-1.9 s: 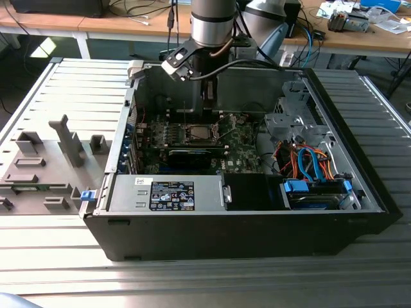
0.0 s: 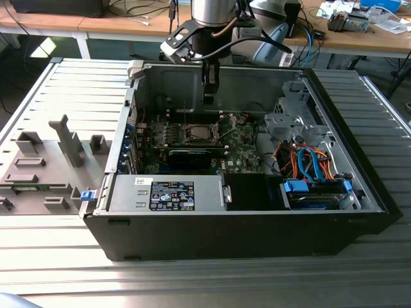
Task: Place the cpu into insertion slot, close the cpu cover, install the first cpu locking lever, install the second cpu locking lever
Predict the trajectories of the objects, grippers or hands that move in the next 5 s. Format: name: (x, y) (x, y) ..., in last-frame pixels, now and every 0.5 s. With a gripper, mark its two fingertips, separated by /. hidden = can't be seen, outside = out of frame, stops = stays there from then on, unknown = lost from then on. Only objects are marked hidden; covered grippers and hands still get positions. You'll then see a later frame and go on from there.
gripper: (208, 104)/(208, 104) (208, 103)/(208, 103) (209, 103)/(209, 103) (210, 103)/(210, 103) (212, 103)/(212, 103) (214, 103)/(214, 103) (217, 104)/(217, 103) (221, 104)/(221, 103) (223, 104)/(223, 103) (225, 104)/(225, 104) (227, 104)/(227, 104)

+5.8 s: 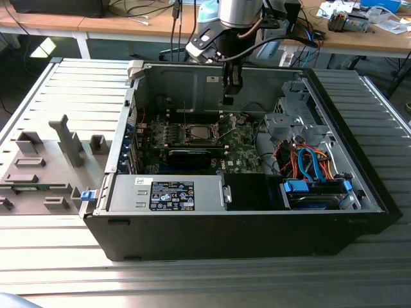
gripper: (227, 104)/(227, 104) (228, 104)/(228, 104) (229, 104)/(229, 104) (230, 104)/(230, 104) (231, 104)/(231, 104) (232, 105)/(232, 104) (233, 105)/(233, 105) stops

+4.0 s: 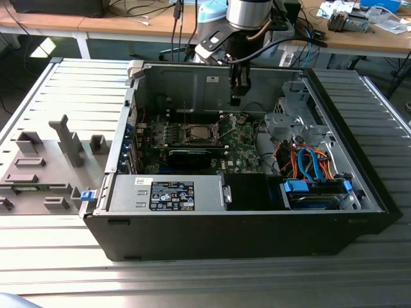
gripper: (234, 105)/(234, 105) (235, 105)/(235, 105) (236, 105)/(236, 105) (236, 105)/(236, 105) (237, 105)/(237, 105) (239, 106)/(239, 105) (241, 106)/(241, 105) (242, 106)/(242, 105) stops

